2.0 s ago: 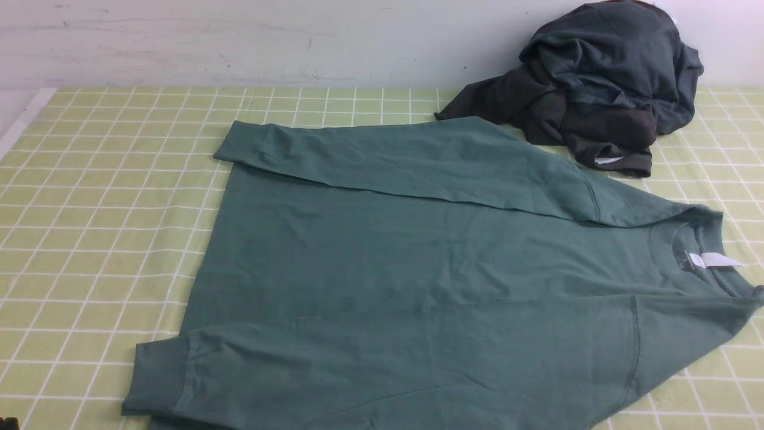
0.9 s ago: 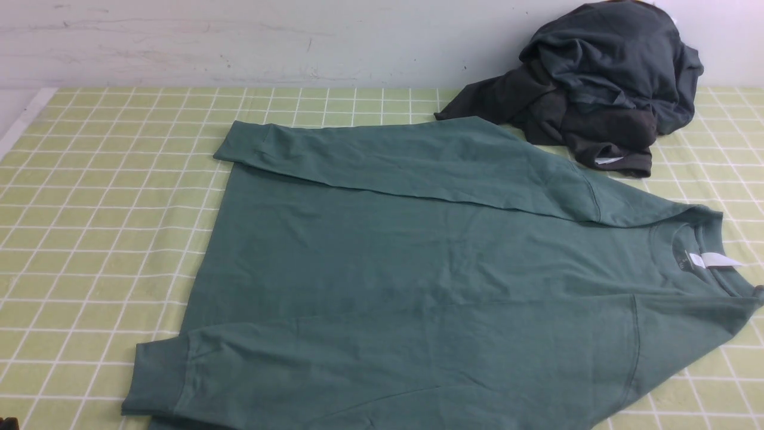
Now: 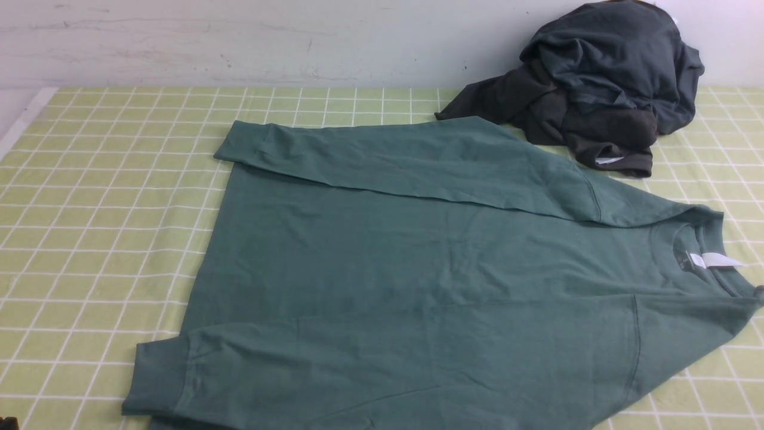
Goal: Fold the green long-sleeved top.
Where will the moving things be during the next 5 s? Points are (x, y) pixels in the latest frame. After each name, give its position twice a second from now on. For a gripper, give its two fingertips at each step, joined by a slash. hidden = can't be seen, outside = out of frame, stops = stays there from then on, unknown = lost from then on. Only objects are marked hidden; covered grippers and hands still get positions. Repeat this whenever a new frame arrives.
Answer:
robot's left gripper: outside outside outside (79, 332)/(79, 332) (152, 349)/(167, 348) (128, 365)/(158, 360) (162, 329)/(164, 329) (209, 50)/(211, 51) (218, 167)/(230, 168) (217, 155)/(243, 154) (224, 138)/(226, 138)
robot's right gripper: outside outside outside (747, 273)/(747, 273) (587, 333)/(587, 332) (580, 329)/(581, 329) (580, 329)/(580, 328) (591, 327)/(592, 327) (597, 326)/(597, 325) (589, 307)/(590, 306) (589, 305)/(590, 304)

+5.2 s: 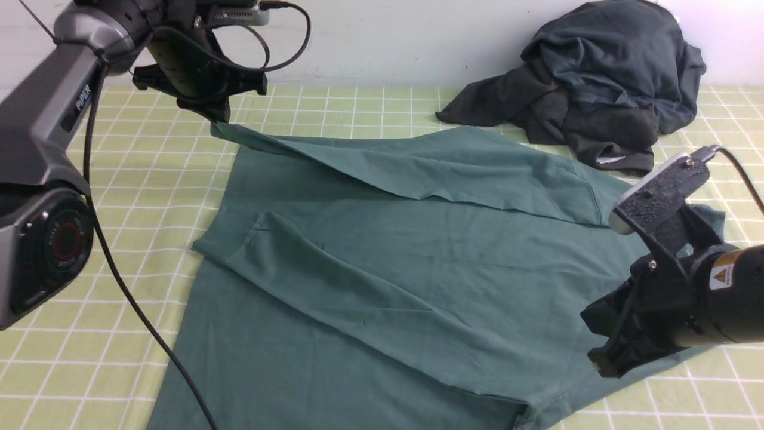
robot's left gripper: (223, 116)/(225, 117) (189, 251)/(191, 252) (163, 276)/(191, 289) (163, 415)/outside outside (180, 409)/(180, 409) (191, 425)/outside (208, 395)/(209, 397) (176, 404)/(177, 405) (184, 413)/(185, 414) (185, 414)/(185, 415)
robot's right gripper: (593, 317)/(594, 317) (612, 322)/(613, 321) (602, 324)/(603, 323) (596, 326)/(598, 325) (596, 330)/(598, 329) (591, 323)/(592, 323) (573, 327)/(574, 326) (564, 321)/(565, 320) (582, 333)/(585, 319) (646, 387)/(642, 353) (661, 376)/(660, 352)

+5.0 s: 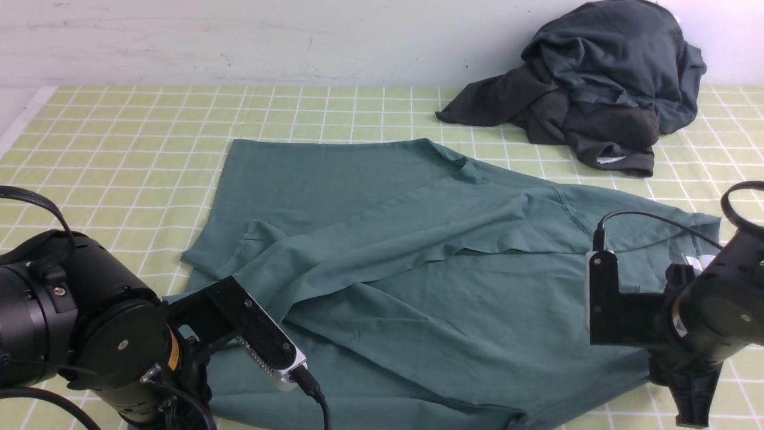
green long-sleeved top: (427, 291) (427, 291) (427, 292) (425, 264) (437, 222) (442, 210) stops
robot's left gripper: (185, 414)/(185, 415) (185, 414)/(185, 415) (187, 416)/(187, 417) (177, 343)/(178, 344) (207, 152)/(208, 152) (244, 116)/(257, 121) (230, 154)/(242, 157) (274, 210)/(274, 210) (233, 189)/(233, 189) (160, 218)/(160, 218) (36, 289)/(36, 290)
robot's right gripper: (661, 376)/(660, 352) (660, 380)/(660, 357) (657, 381)/(657, 364) (670, 340)/(671, 339) (631, 183)/(632, 183) (586, 151)/(592, 149) (490, 184)/(494, 182) (436, 140)/(437, 140) (556, 126)/(564, 124) (733, 223)/(743, 224) (706, 226)/(740, 237)

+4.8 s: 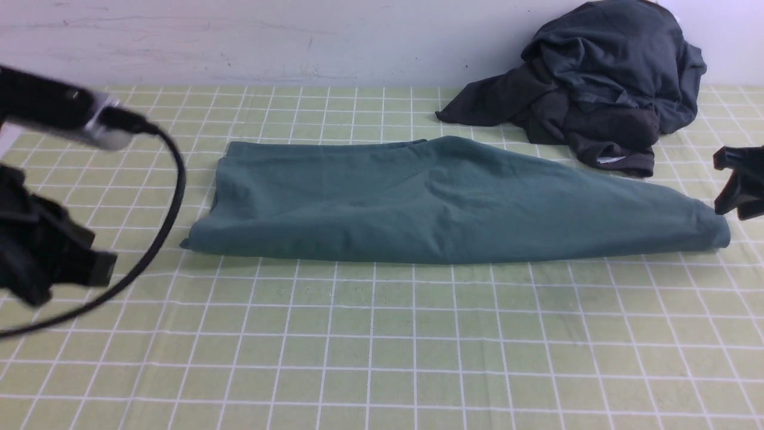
green long-sleeved top: (442, 205) (442, 205) (487, 209) (467, 209) (408, 205) (403, 210) stops
robot's left gripper: (76, 243)/(76, 243) (31, 301)/(31, 301) (55, 305)/(55, 305) (56, 276)/(56, 276) (78, 285)/(78, 286) (79, 291)/(79, 291) (71, 286)/(71, 286) outside outside outside (30, 347)/(30, 347)
robot's right gripper: (718, 216)/(738, 222) (677, 235)/(704, 247) (753, 226)/(757, 226) (622, 64)/(626, 65) (334, 138)/(341, 138) (327, 130)/(342, 128) (300, 206)/(300, 206) outside outside (752, 281)/(752, 281) (674, 404)/(674, 404)

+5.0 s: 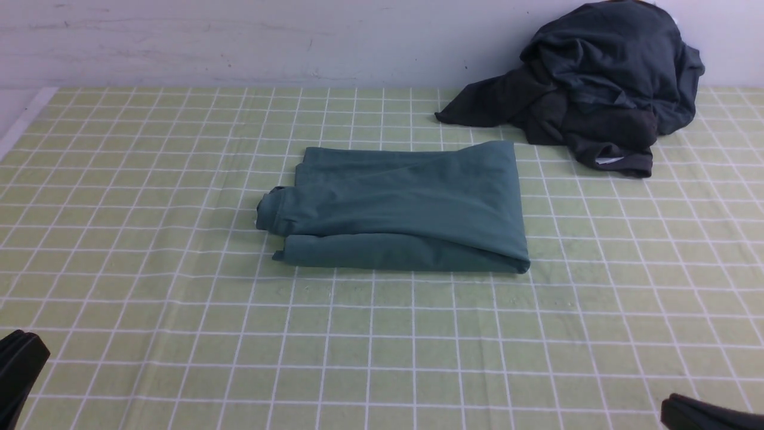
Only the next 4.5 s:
robot's left gripper: (30, 347)/(30, 347) (31, 348)/(32, 348) (31, 348)/(32, 348) (31, 348)/(32, 348) (31, 348)/(32, 348) (63, 394)/(63, 395) outside stops
robot's right gripper: (674, 404)/(674, 404) outside outside outside stops

